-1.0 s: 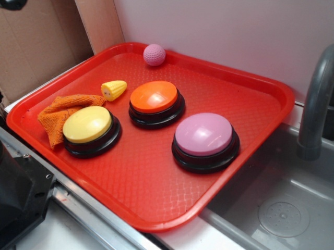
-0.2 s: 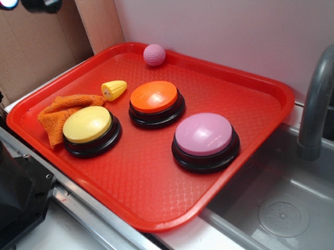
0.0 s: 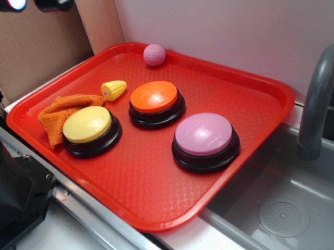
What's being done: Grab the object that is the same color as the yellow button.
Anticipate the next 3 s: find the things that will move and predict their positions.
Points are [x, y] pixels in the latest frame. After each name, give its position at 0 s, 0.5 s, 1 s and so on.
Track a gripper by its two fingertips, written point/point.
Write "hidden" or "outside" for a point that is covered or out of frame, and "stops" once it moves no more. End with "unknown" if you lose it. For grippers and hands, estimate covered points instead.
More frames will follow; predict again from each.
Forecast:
robot's right gripper: [24, 14]/[62, 14] [51, 33]/[92, 27] [74, 61]/[112, 54] [91, 77]/[127, 70] [103, 90]/[138, 85] [110, 100]/[143, 95] [109, 94]/[133, 91]

